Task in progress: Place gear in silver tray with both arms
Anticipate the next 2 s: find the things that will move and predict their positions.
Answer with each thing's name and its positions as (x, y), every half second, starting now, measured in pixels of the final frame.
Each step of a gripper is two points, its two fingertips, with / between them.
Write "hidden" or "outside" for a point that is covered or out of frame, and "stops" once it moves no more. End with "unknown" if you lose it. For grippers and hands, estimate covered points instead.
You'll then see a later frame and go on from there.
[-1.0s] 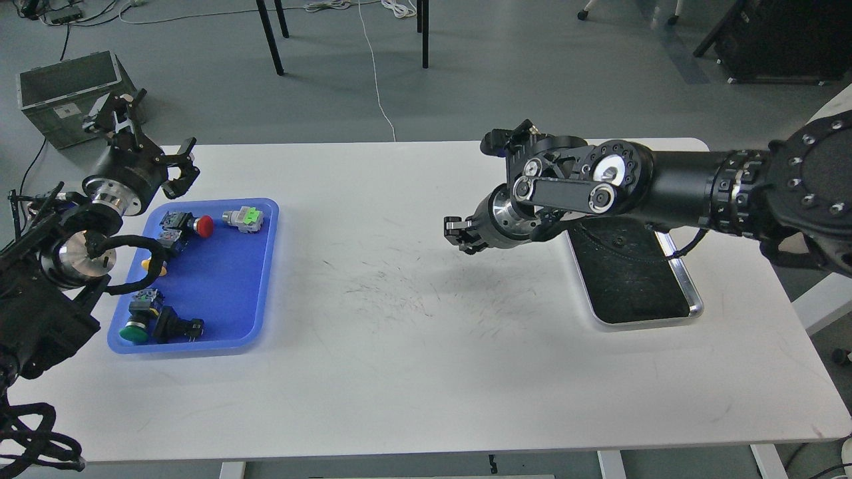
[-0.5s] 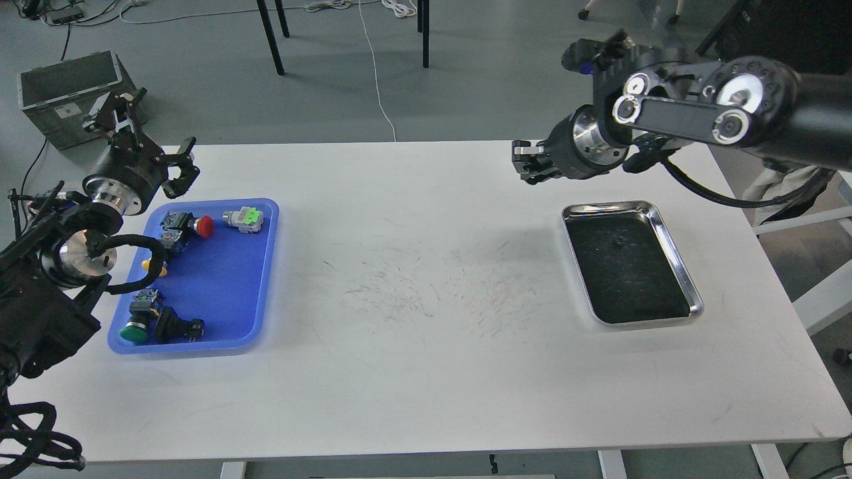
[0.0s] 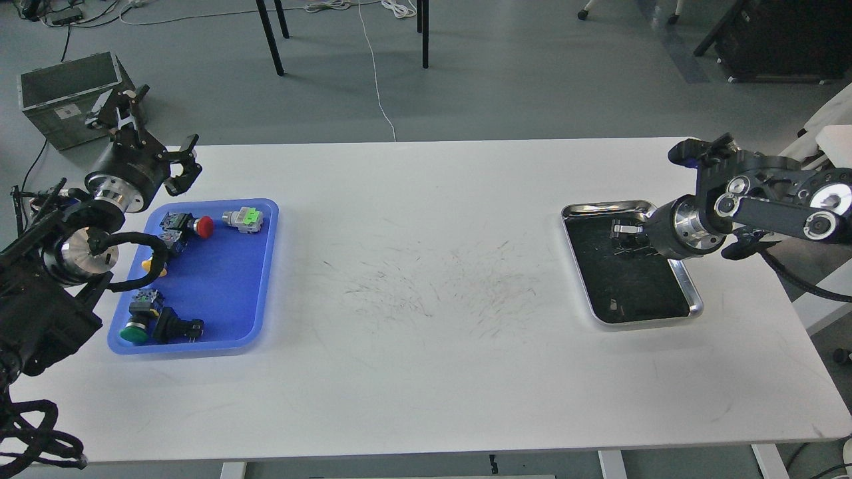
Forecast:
small black gear: (622, 242) (623, 280) stops
robot's left gripper: (148, 91)/(195, 135) (147, 92)/(194, 135) (147, 91)/(194, 135) (147, 91)/(193, 134) (138, 49)/(187, 96)
robot's right gripper: (627, 255)/(628, 255) (628, 282)/(630, 282) (610, 270)/(659, 277) (603, 193)/(649, 211) (621, 42)/(601, 102)

